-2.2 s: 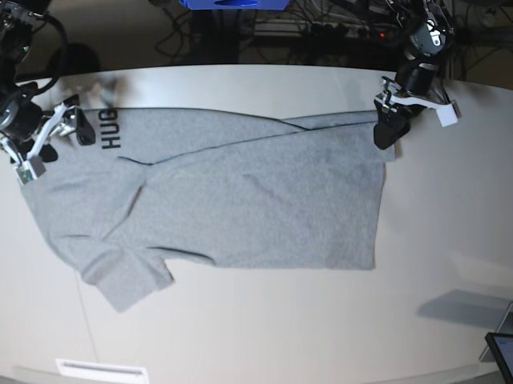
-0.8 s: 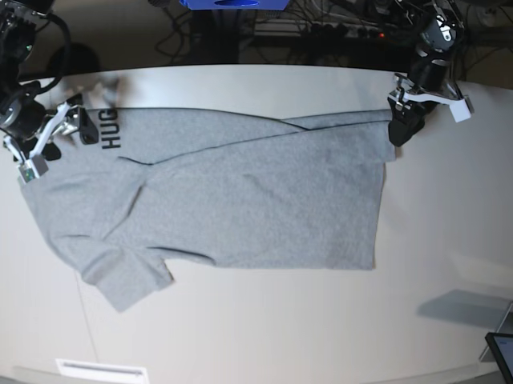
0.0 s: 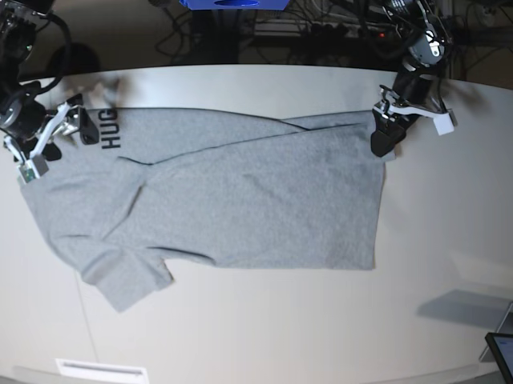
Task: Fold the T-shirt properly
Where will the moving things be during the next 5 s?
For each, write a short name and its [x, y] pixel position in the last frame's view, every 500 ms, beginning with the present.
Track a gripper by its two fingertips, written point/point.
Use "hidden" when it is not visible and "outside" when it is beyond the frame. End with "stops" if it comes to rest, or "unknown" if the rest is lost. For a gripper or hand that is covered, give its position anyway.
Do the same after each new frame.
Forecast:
robot's left gripper: [385, 144]/[374, 152] [378, 146]/[378, 146] [382, 170]/[382, 170] [383, 197]/[383, 197] [382, 205]/[382, 205] [383, 209]/[383, 210] [387, 210]/[387, 210] [390, 204]/[387, 215] [391, 200]/[382, 210] [385, 169]/[384, 169] [373, 158]/[373, 158]
robot's right gripper: [92, 142]/[60, 154] [93, 135]/[61, 145] [93, 136]/[61, 146] [106, 135]/[75, 147] [120, 133]/[89, 147] [120, 133]/[89, 147] [120, 132]/[89, 147] [120, 132]/[89, 147] [138, 126]/[108, 144] [141, 127]/[110, 146] [199, 104]/[173, 136]

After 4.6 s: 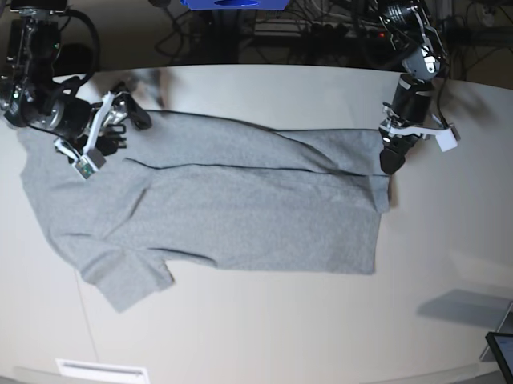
robot's left gripper: [384, 169]/[384, 169] [374, 157]/[374, 157] [373, 143]/[373, 143] [391, 164]/[391, 164] [368, 150]/[368, 150] [380, 147]/[380, 147] [380, 156]/[380, 156] [376, 150]/[376, 150] [379, 146]/[379, 146] [382, 141]/[382, 141] [383, 141]/[383, 141]
robot's right gripper: [149, 127]/[118, 149] [210, 103]/[187, 137] [251, 124]/[251, 125] [260, 134]/[260, 134] [276, 130]/[275, 130] [276, 157]/[275, 158] [261, 158]/[260, 158] [275, 165]/[274, 165] [273, 163]/[273, 163] [272, 175]/[272, 176] [267, 194]/[267, 194]

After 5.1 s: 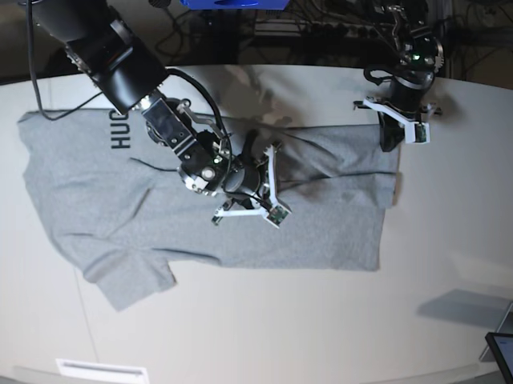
grey T-shirt: [199, 194] [200, 194] [201, 194] [201, 194] [201, 194] [201, 194] [202, 194] [204, 195] [206, 196] [207, 198] [213, 193]
robot's left gripper: [384, 141]/[384, 141] [385, 140]/[385, 140] [385, 141]/[385, 141] [385, 141]/[385, 141] [386, 141]/[386, 141] [386, 141]/[386, 141] [386, 141]/[386, 141] [386, 141]/[386, 141] [398, 144]/[398, 144] [401, 149]/[401, 149] [402, 148]/[402, 148]
robot's right gripper: [269, 195]/[269, 196] [270, 227]/[269, 227] [273, 191]/[273, 192] [280, 176]/[280, 176] [277, 193]/[276, 193] [271, 185]/[271, 185] [278, 174]/[277, 174] [282, 184]/[282, 184] [272, 190]/[272, 190] [268, 192]/[268, 192] [268, 223]/[267, 223]

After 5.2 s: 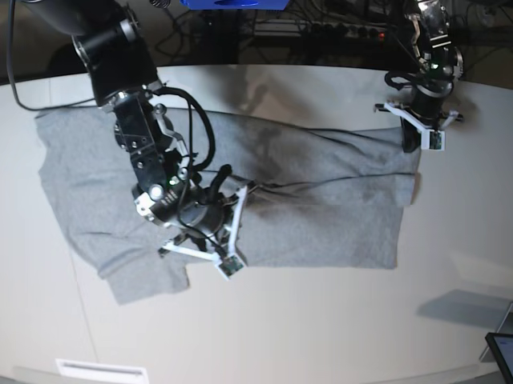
grey T-shirt: [216, 192] [219, 188] [220, 187] [220, 187] [219, 182] [220, 175] [220, 174] [221, 176] [225, 169] stops
robot's left gripper: [404, 140]/[404, 140] [415, 178]/[401, 176] [405, 162]/[377, 158] [395, 159]/[367, 151] [389, 155]/[364, 142] [399, 140]/[375, 125] [402, 144]/[378, 128] [403, 153]/[379, 139] [417, 144]/[391, 130] [442, 156]/[414, 147] [478, 163]/[450, 159]
robot's right gripper: [224, 238]/[224, 239] [156, 213]/[153, 214] [110, 194]/[88, 197] [92, 175]/[71, 173] [88, 165]/[67, 164] [86, 151]/[65, 151] [84, 156]/[63, 156] [84, 167]/[63, 167] [73, 158]/[50, 159] [83, 181]/[60, 184] [44, 223]/[24, 225]

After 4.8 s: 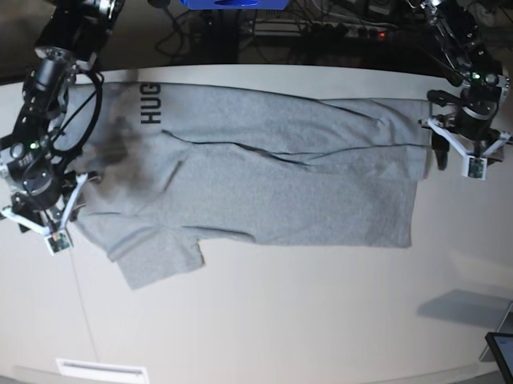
robot's left gripper: [471, 166]/[443, 161] [479, 163]/[452, 158] [479, 162]/[452, 157] [479, 162]/[452, 157] [479, 162]/[452, 157] [479, 162]/[452, 158] [471, 170]/[446, 170] [458, 198]/[420, 200] [430, 223]/[396, 229] [406, 237]/[372, 242] [387, 234]/[371, 237]
robot's right gripper: [65, 217]/[43, 224] [63, 215]/[31, 206] [68, 212]/[47, 202] [87, 216]/[67, 206] [105, 210]/[83, 204] [99, 205]/[85, 201] [92, 197]/[91, 196] stops

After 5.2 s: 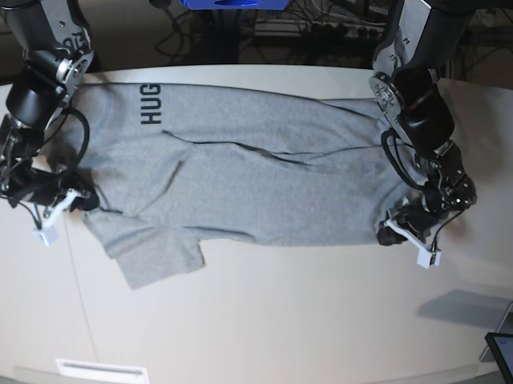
grey T-shirt: [225, 169] [229, 164] [234, 163] [237, 167] [236, 168] [229, 159] [229, 154] [229, 151] stops
robot's left gripper: [383, 231]/[378, 231] [403, 216]/[401, 216] [415, 221]/[413, 220] [433, 229]/[430, 229] [428, 203]/[426, 202] [423, 170]/[421, 168] [419, 146]/[417, 145] [410, 135]/[408, 134] [413, 138]/[407, 132] [438, 170]/[405, 140] [453, 179]/[417, 155]
robot's right gripper: [95, 199]/[94, 198] [105, 205]/[103, 205] [102, 215]/[101, 215] [84, 226]/[83, 226] [80, 217]/[79, 217] [79, 197]/[77, 198] [80, 187]/[78, 187] [84, 170]/[82, 170] [85, 169]/[80, 171] [78, 176]/[45, 183] [55, 189]/[22, 195]

